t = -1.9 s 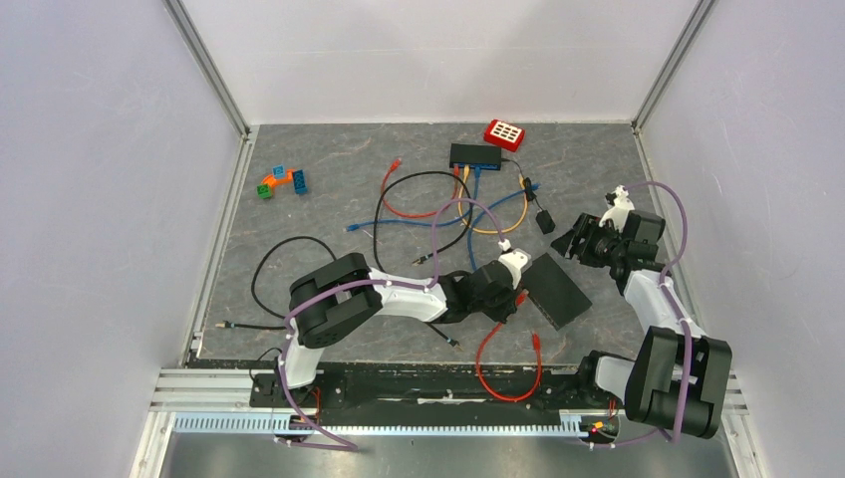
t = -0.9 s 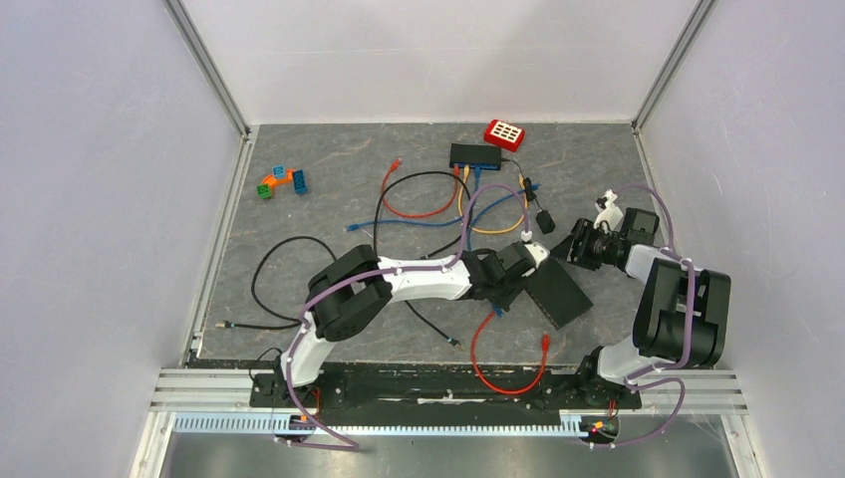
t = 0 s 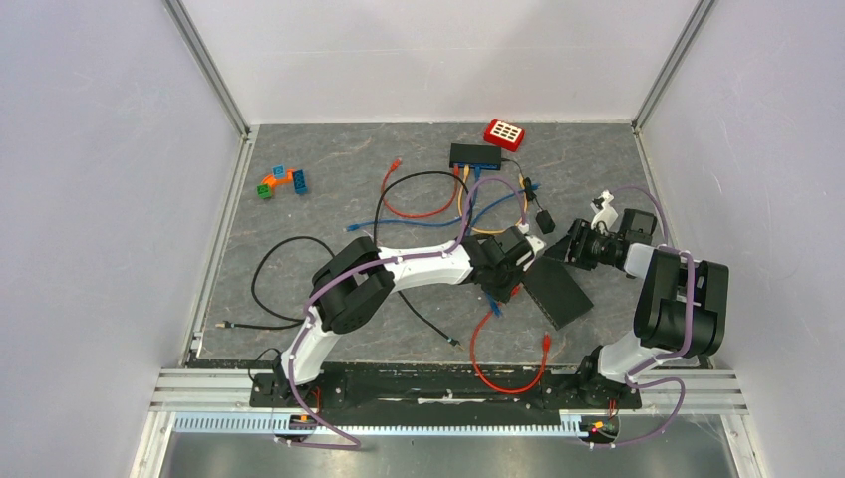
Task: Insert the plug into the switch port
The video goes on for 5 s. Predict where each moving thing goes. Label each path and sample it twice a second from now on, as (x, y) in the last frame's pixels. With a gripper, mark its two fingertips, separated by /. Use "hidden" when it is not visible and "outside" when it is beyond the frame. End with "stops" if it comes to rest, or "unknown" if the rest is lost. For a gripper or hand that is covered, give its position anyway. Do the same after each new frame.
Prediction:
dark grey network switch: (556, 290) (554, 290) (554, 290) (554, 290) (553, 291) (552, 292) (552, 292) (552, 292) (553, 289) (558, 283) (568, 259)
red ethernet cable: (506, 353) (505, 353) (504, 353) (504, 353) (504, 353) (504, 353) (505, 352) (506, 351) (508, 346) (519, 332) (535, 302)
robot's left gripper: (505, 299)/(505, 299) (503, 299)/(503, 299) (503, 300)/(503, 300) (502, 299)/(502, 299) (502, 298)/(502, 298) (503, 298)/(503, 298) (504, 298)/(504, 298) (507, 296)/(507, 296) (509, 294)/(509, 294) (518, 280)/(518, 280) (530, 250)/(530, 250)
robot's right gripper: (545, 252)/(555, 256) (538, 255)/(548, 258) (535, 255)/(545, 257) (534, 255)/(543, 257) (533, 256)/(540, 258) (533, 258)/(540, 261) (535, 259)/(542, 263) (535, 260)/(543, 262) (538, 257)/(545, 259) (549, 246)/(557, 250) (564, 225)/(571, 230)

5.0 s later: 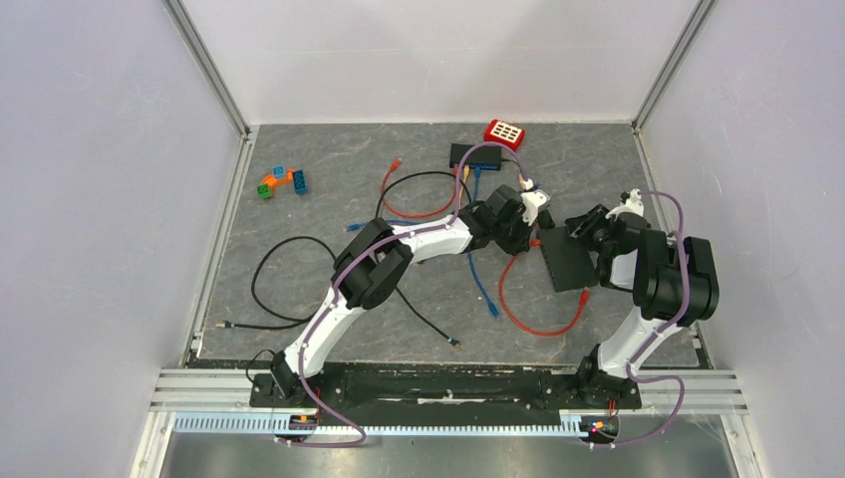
blue ethernet cable: (491, 240) (491, 240) (491, 240) (491, 240) (491, 240) (491, 240) (491, 240) (489, 241) (480, 243) (474, 244) (472, 246)
robot's left gripper: (530, 250)/(530, 250) (530, 250)/(537, 258) (496, 222)/(511, 232) (375, 220)/(394, 220) (352, 236)/(368, 231) (410, 241)/(422, 242) (461, 254)/(470, 257) (465, 256)/(470, 258) (453, 266)/(458, 267) (453, 272)/(453, 272) (456, 277)/(456, 277)
robot's right gripper: (564, 224)/(571, 228) (555, 209)/(569, 219) (557, 212)/(579, 221) (520, 246)/(543, 247) (516, 250)/(538, 249) (547, 217)/(572, 217) (553, 209)/(580, 209) (555, 209)/(582, 208) (554, 213)/(580, 212) (534, 220)/(553, 225) (511, 208)/(523, 216)

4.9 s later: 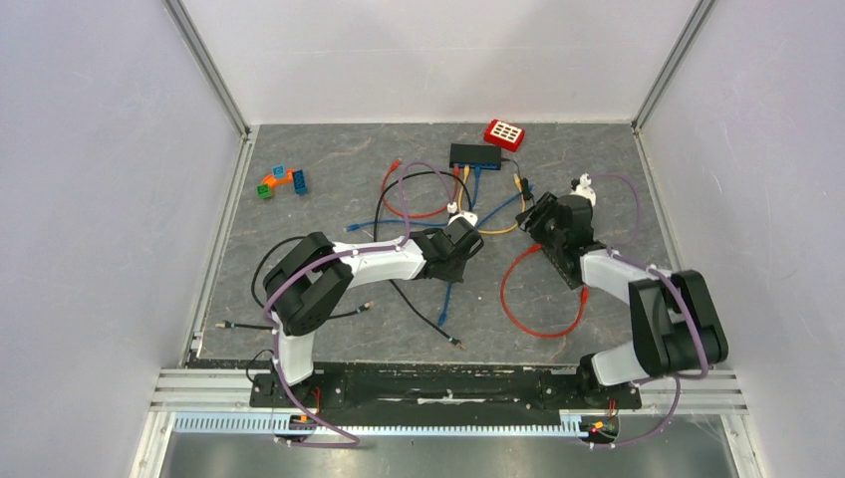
blue ethernet cable: (473, 246) (471, 246) (469, 246) (467, 244) (462, 237) (470, 274) (475, 290) (475, 293) (459, 286) (440, 284) (438, 286)
robot's left gripper: (455, 275)/(455, 275) (458, 278)/(458, 278) (460, 279)/(460, 279) (459, 279)/(459, 279) (451, 274)/(451, 274) (419, 260)/(427, 263) (452, 242)/(466, 251) (476, 255)/(476, 255) (453, 254)/(453, 254) (438, 253)/(438, 253) (438, 252)/(438, 252)
robot's right gripper: (519, 216)/(532, 224) (502, 200)/(513, 209) (500, 190)/(511, 200) (500, 189)/(500, 189) (484, 170)/(484, 170) (493, 196)/(493, 196) (491, 217)/(491, 217) (493, 223)/(494, 224) (513, 200)/(531, 200) (501, 211)/(513, 207) (500, 219)/(506, 218)

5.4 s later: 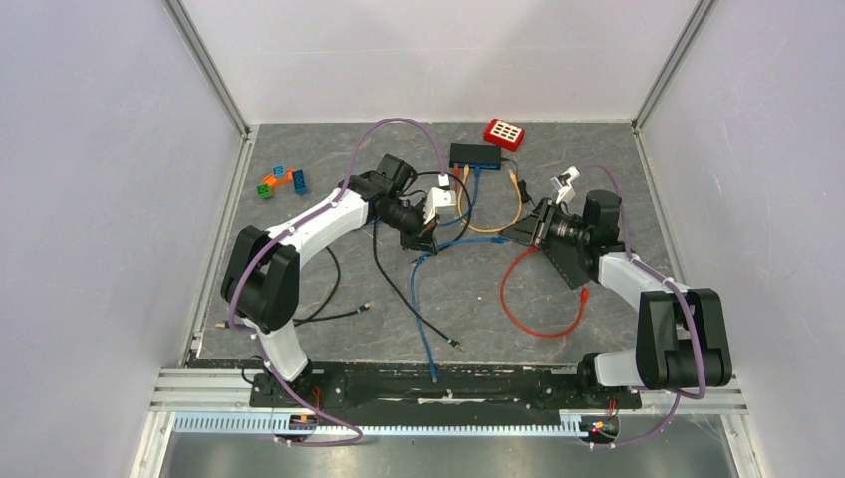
blue ethernet cable: (437, 288) (436, 288) (436, 288) (435, 290) (433, 293) (432, 296) (432, 296) (432, 296) (432, 297) (431, 277) (430, 256)
robot's left gripper: (437, 251)/(437, 251) (439, 250)/(439, 250) (436, 255)/(436, 255) (435, 258)/(435, 258) (436, 251)/(436, 258) (457, 236)/(458, 253) (485, 242)/(484, 259) (497, 245)/(496, 260) (500, 254)/(500, 255) (485, 245)/(485, 245) (455, 158)/(455, 158)
robot's right gripper: (500, 233)/(502, 234) (499, 237)/(502, 240) (498, 232)/(502, 237) (499, 233)/(502, 238) (500, 243)/(500, 243) (504, 252)/(504, 252) (504, 254)/(504, 254) (504, 254)/(504, 255) (505, 255)/(504, 256) (517, 222)/(524, 231) (528, 215)/(542, 221)

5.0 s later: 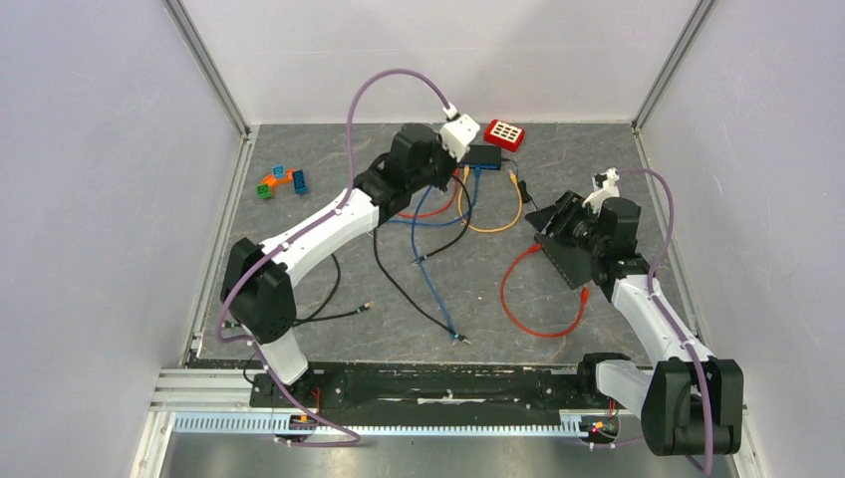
dark grey network switch: (570, 255) (570, 255) (570, 255) (570, 255) (557, 256) (545, 262) stops
red ethernet cable: (537, 302) (537, 302) (537, 302) (537, 302) (517, 296) (504, 300) stops
blue ethernet cable: (430, 256) (423, 232) (412, 242) (424, 267) (445, 291) (460, 316) (463, 326) stops
robot's left gripper: (457, 162)/(457, 162) (407, 138)/(408, 138) (399, 165)/(400, 165) (440, 205)/(440, 205) (481, 236)/(482, 236) (497, 257)/(497, 257) (509, 269)/(509, 269) (509, 270)/(510, 271) (504, 270)/(505, 271) (497, 272)/(497, 273) (505, 265)/(506, 266)
robot's right gripper: (528, 215)/(541, 221) (545, 197)/(566, 201) (561, 210)/(586, 215) (570, 238)/(590, 245) (560, 242)/(571, 250) (553, 247)/(563, 255) (553, 246)/(566, 257) (550, 242)/(561, 247) (549, 241)/(560, 245) (547, 231)/(560, 236) (510, 247)/(517, 251)

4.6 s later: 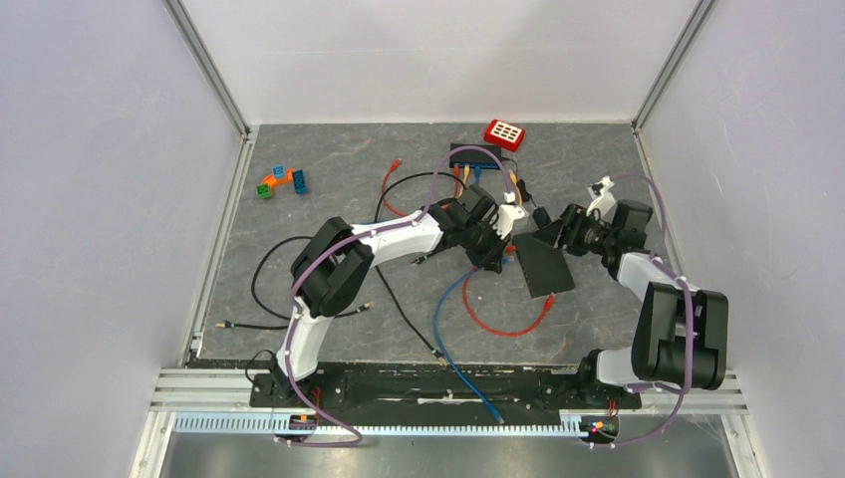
robot's left gripper: (499, 269)/(500, 270) (505, 265)/(506, 266) (502, 261)/(504, 266) (499, 251)/(502, 258) (503, 257)/(506, 263) (503, 259)/(505, 264) (504, 260)/(505, 263) (504, 262)/(504, 262) (499, 267)/(499, 267) stops
robot's right gripper: (533, 234)/(546, 238) (506, 248)/(509, 250) (508, 247)/(509, 247) (509, 247)/(510, 247) (511, 246)/(511, 247) (511, 245)/(511, 245) (511, 246)/(511, 247) (511, 247)/(513, 250) (547, 215)/(558, 220) (545, 232)/(558, 238) (547, 238)/(556, 242)

